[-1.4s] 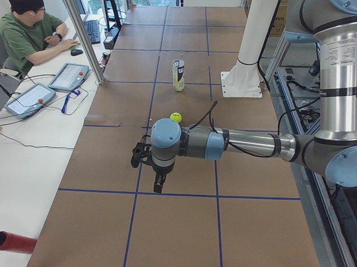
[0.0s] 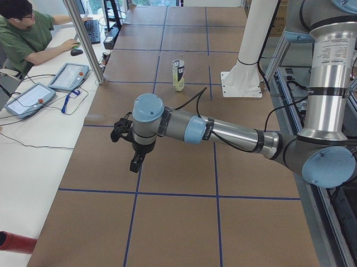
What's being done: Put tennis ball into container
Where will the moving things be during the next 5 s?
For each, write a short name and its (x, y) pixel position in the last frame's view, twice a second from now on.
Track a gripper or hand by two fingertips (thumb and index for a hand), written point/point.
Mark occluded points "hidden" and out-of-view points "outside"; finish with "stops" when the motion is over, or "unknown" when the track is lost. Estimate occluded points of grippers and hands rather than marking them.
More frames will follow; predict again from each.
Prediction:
yellow tennis ball: hidden hidden (176, 118) (176, 118) (176, 118) (176, 118) (176, 118) (176, 118) (175, 107) (171, 87) (171, 69)
hand on the left: (73, 41)/(79, 42) (72, 40)/(78, 41) (72, 40)/(78, 41) (55, 30)/(59, 29) (35, 17)/(37, 14) (34, 17)/(35, 12) (35, 18)/(36, 13) (33, 22)/(36, 18) (32, 24)/(37, 22) (31, 25)/(39, 23) (30, 25)/(40, 24)
hand on the right: (84, 20)/(90, 18) (83, 20)/(89, 18) (82, 20)/(88, 17) (70, 29)/(74, 29) (55, 41)/(57, 44) (53, 42)/(55, 46) stops
robot's left gripper: (137, 169)/(146, 151) (143, 144)/(149, 128) (158, 124)/(160, 110) (166, 119)/(166, 106) (170, 121)/(170, 109) (173, 125)/(173, 113) (174, 126)/(174, 115) (174, 124)/(174, 116) (174, 118)/(174, 110) (169, 96)/(168, 89) (169, 74)/(167, 67)

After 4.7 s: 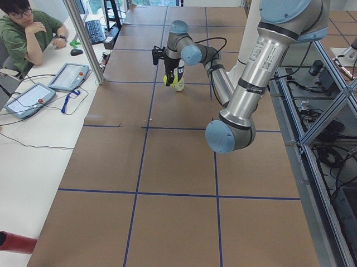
yellow tennis ball: (170, 80) (171, 62) (174, 57) (176, 57) (178, 57) (178, 63) (178, 66) hidden hidden hidden (178, 66)
robot's left gripper: (168, 87)/(167, 79) (170, 68)/(168, 61) (177, 61)/(173, 55) (178, 62)/(175, 56) (178, 63)/(175, 57) (179, 63)/(174, 55) (179, 63)/(174, 54) (172, 69)/(171, 59) (152, 96)/(157, 85) (139, 142)/(147, 128) (154, 182)/(159, 163)

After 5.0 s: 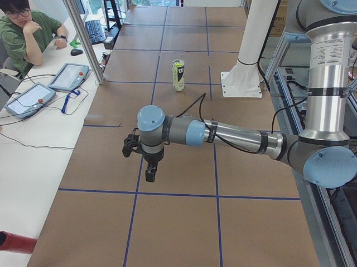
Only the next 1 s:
robot's left gripper: (153, 180)/(158, 162) (168, 190)/(171, 170) (168, 191)/(171, 171)

